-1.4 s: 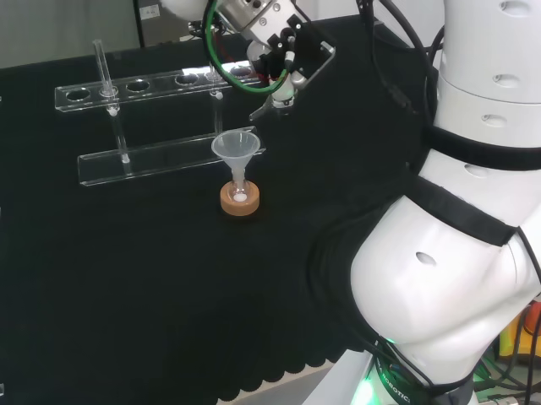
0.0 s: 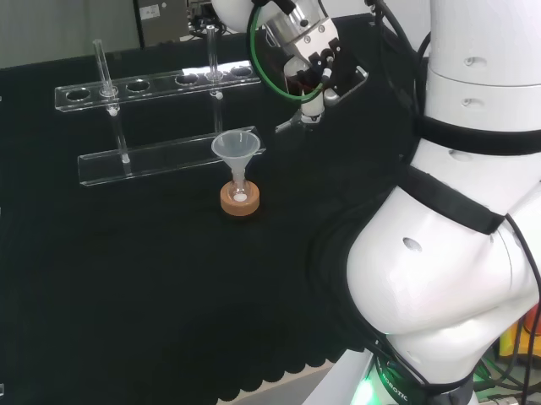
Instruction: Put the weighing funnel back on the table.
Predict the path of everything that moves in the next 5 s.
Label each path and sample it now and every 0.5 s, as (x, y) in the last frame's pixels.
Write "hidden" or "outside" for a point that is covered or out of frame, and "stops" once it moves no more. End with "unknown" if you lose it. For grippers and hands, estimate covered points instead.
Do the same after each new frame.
clear glass weighing funnel: (298, 119) (294, 134) (289, 146) (287, 153) (286, 160) (286, 165) (286, 168) (287, 169) (288, 170) stops
robot's hand: (314, 116) (311, 133) (304, 145) (301, 156) (300, 160) (298, 167) (299, 169) (299, 171) (299, 172) (296, 165) (296, 163)

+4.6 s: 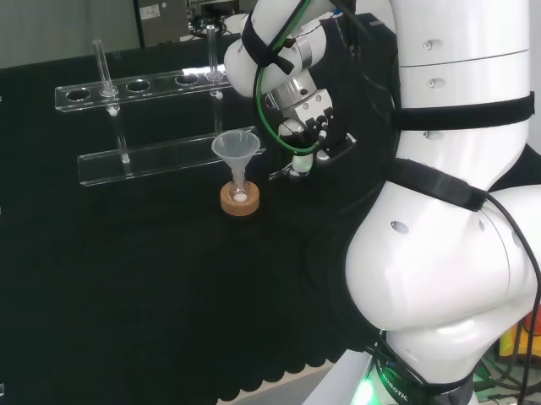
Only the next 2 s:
robot's hand: (296, 165) (295, 160) (304, 137) (314, 113) (324, 99)

